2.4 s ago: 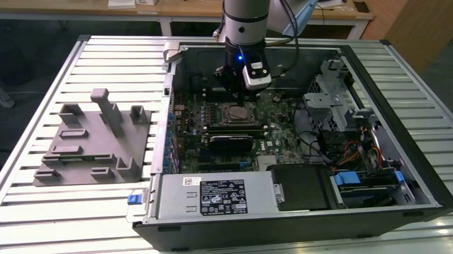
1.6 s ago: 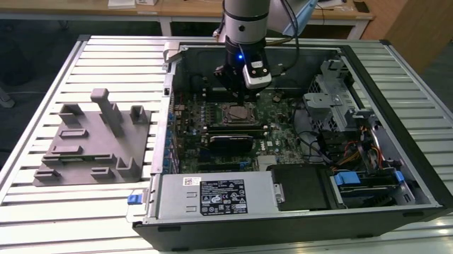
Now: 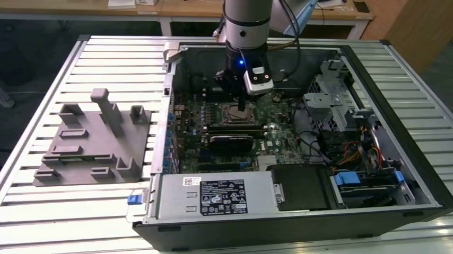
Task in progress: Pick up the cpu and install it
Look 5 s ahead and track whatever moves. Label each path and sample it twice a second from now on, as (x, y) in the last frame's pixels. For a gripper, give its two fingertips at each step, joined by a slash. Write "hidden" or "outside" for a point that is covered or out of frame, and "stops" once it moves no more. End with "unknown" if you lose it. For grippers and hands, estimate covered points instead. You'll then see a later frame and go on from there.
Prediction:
gripper: (242, 112)/(241, 112) (242, 115)/(242, 115) (242, 117)/(242, 117) (242, 118)/(242, 118) (242, 119)/(242, 119) (240, 121)/(240, 121) (238, 122)/(238, 122) (236, 124)/(235, 124) stops

